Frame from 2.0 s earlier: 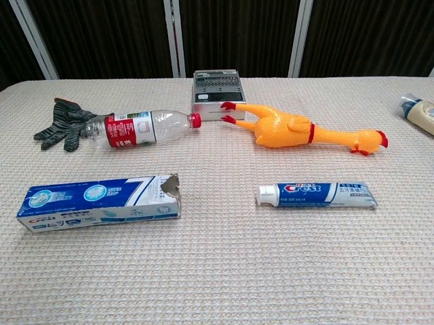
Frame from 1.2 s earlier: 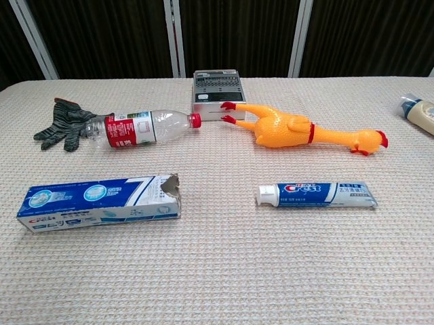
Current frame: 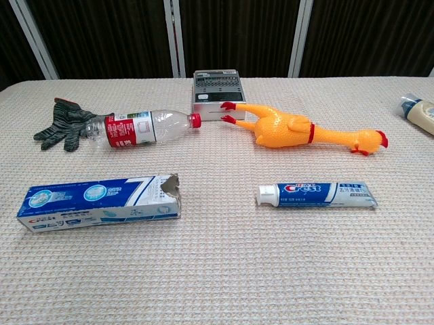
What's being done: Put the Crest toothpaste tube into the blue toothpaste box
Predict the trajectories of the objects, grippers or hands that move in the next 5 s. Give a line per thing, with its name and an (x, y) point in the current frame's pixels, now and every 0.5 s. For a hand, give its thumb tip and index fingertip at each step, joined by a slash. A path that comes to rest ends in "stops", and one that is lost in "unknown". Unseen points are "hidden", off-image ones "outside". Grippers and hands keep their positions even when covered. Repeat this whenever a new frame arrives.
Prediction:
blue toothpaste box: (100, 202) (100, 202) (100, 202) (100, 202) (100, 203) (102, 200) (106, 193) (112, 164) (81, 83) (69, 34) (60, 11)
left robot hand: outside (9, 218)/(28, 167) (34, 231)/(54, 180) (51, 225)/(69, 177) (72, 227)/(88, 180) (75, 224)/(88, 181) (82, 214)/(89, 178) (89, 186)/(90, 149) (47, 116)/(44, 71) (30, 64)/(20, 15) (32, 33)/(20, 0)
right robot hand: outside outside outside outside outside outside outside outside outside (404, 162)/(372, 90) (342, 175)/(314, 112)

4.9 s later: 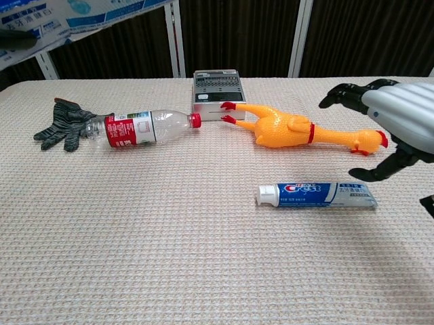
blue toothpaste box: (65, 14) (37, 2) (76, 20) (149, 58) (157, 56) (154, 60) (151, 71) (152, 80) (155, 88) (157, 94) (147, 87)
left robot hand: (35, 40)/(24, 0) (19, 3)/(7, 0) (47, 44)/(39, 0) (115, 89)/(114, 44) (122, 89)/(121, 41) (115, 94)/(114, 45) (110, 107)/(110, 57) (111, 117)/(113, 67) (114, 126)/(117, 76) (116, 131)/(119, 81) (106, 126)/(108, 74)
right robot hand: (350, 172)/(321, 106) (313, 188)/(287, 135) (330, 198)/(308, 154) (352, 203)/(331, 159) (350, 204)/(331, 161) (338, 203)/(320, 163) (327, 204)/(312, 166) (333, 203)/(318, 166) (338, 201)/(325, 169) (337, 203)/(331, 177) (336, 199)/(335, 177)

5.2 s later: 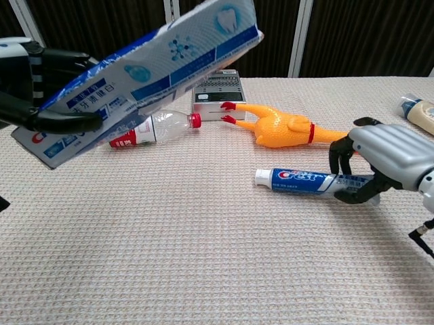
blue toothpaste box: (142, 81) (105, 84) (87, 97) (76, 103) (72, 102) (69, 106) (69, 107) (71, 104) (100, 107) (137, 112) (142, 115)
Crest toothpaste tube: (317, 183) (320, 108) (279, 30) (219, 1) (233, 1) (263, 2) (270, 2) (265, 2) (266, 5) (246, 7) (226, 4)
left robot hand: (101, 122)/(102, 68) (70, 131)/(66, 74) (53, 148)/(48, 93) (41, 156)/(38, 98) (34, 154)/(32, 94) (28, 153)/(27, 95) (28, 151)/(28, 95) (34, 145)/(33, 93) (68, 139)/(71, 95) (105, 141)/(110, 99) (109, 146)/(115, 102)
right robot hand: (335, 195)/(334, 173) (331, 114)/(332, 88) (323, 54)/(324, 22) outside outside outside outside outside outside outside outside

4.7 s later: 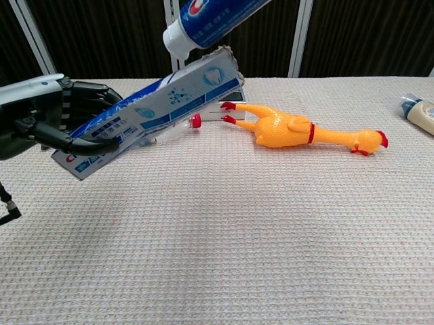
blue toothpaste box: (152, 114) (136, 116) (113, 92) (119, 97) (114, 94) (117, 93) (131, 83) (136, 69) (127, 60) (122, 56) (103, 38)
Crest toothpaste tube: (235, 7) (220, 1) (254, 1) (260, 2) (264, 9) (244, 14) (232, 25) (225, 27) (222, 24) (218, 22) hidden
left robot hand: (118, 144)/(124, 101) (102, 148)/(109, 102) (79, 129)/(83, 81) (85, 133)/(89, 83) (81, 128)/(84, 80) (86, 126)/(89, 78) (98, 117)/(100, 68) (98, 103)/(98, 56) (85, 94)/(83, 48) (79, 91)/(77, 44) (58, 74)/(56, 24)
right robot hand: outside outside outside outside outside outside outside (249, 29)/(256, 0) (256, 30)/(260, 0) (283, 14)/(278, 0) outside

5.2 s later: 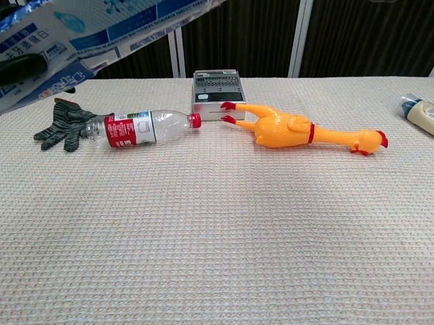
blue toothpaste box: (92, 28) (24, 24) hidden hidden hidden hidden hidden hidden (71, 98) (79, 139) (87, 168)
Crest toothpaste tube: hidden hidden hidden hidden hidden hidden hidden hidden (81, 91) (88, 137) (96, 166)
left robot hand: (46, 65)/(44, 14) outside outside outside outside outside outside outside (30, 134)/(31, 87) (50, 161)/(52, 123) (66, 184)/(64, 148)
right robot hand: outside (357, 4)/(339, 0) (368, 23)/(339, 0) (372, 37)/(340, 1) (372, 48)/(337, 8) (372, 53)/(335, 15) (379, 55)/(342, 19) (383, 64)/(348, 29) (392, 69)/(358, 36) (401, 70)/(369, 39) (408, 70)/(376, 37)

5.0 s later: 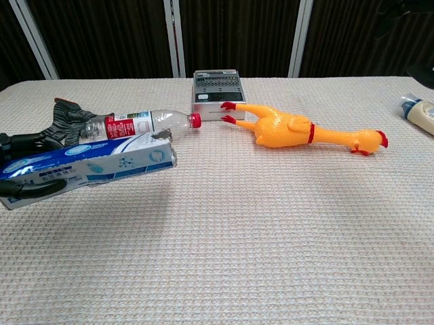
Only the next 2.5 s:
blue toothpaste box: (87, 168) (89, 187) (90, 199) (83, 210) (77, 214) (77, 214)
Crest toothpaste tube: (96, 166) (96, 186) (97, 200) (91, 210) (85, 215) (85, 215)
left robot hand: (66, 184)/(64, 148) (71, 200)/(72, 167) (71, 213)/(83, 177) (51, 219)/(62, 179) (21, 218)/(39, 169) outside
right robot hand: (408, 70)/(376, 37) (414, 65)/(382, 32) (420, 68)/(390, 36) (420, 70)/(391, 39) (423, 79)/(394, 48) (424, 107)/(397, 72)

